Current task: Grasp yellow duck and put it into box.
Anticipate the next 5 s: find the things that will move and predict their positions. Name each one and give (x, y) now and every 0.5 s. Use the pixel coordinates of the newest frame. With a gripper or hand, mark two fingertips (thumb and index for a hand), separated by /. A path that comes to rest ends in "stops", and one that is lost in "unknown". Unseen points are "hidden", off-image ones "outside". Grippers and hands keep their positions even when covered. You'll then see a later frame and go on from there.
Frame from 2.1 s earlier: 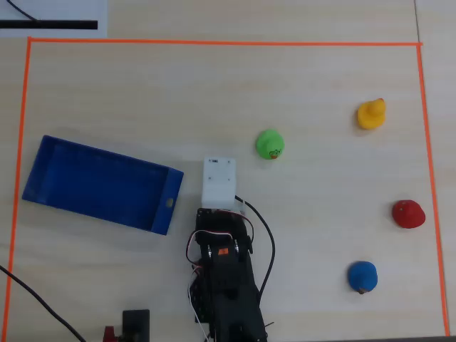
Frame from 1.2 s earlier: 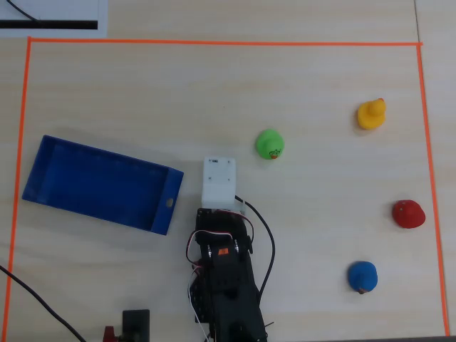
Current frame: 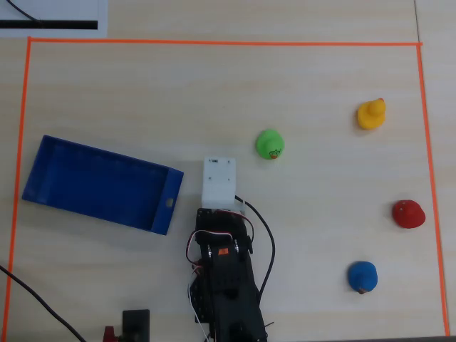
yellow rubber duck: (371, 115) (371, 115) (371, 115) (371, 115) (371, 115) hidden hidden hidden hidden hidden (379, 91)
human hand on the left: outside outside outside outside outside outside outside (14, 143)/(2, 135) (9, 141)/(1, 134) (3, 140)/(0, 136) outside
gripper: (216, 211)/(213, 211) (216, 210)/(211, 210) (233, 154)/(233, 154) (316, 83)/(316, 82) (364, 83)/(364, 83) (385, 91)/(383, 90) (385, 102)/(357, 77) (395, 103)/(369, 77) (392, 101)/(383, 92) (383, 104)/(381, 102) (373, 79)/(372, 77)

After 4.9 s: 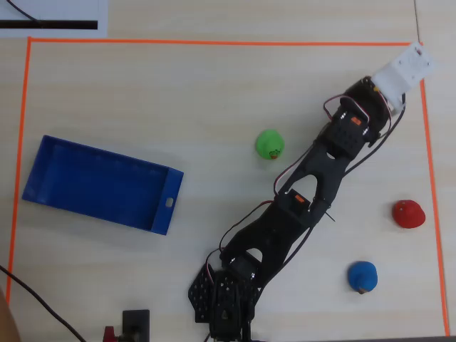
yellow rubber duck: (379, 91) hidden hidden hidden hidden (104, 200) stops
gripper: (380, 87)/(378, 85) (293, 105)/(290, 104) (218, 189)/(214, 189) (152, 209)/(148, 209) (106, 182)/(103, 182) (91, 176)/(87, 177) (94, 175)/(71, 178) (153, 131)/(153, 131) (221, 196)/(221, 196) (221, 212)/(221, 212) (221, 212)/(219, 212)

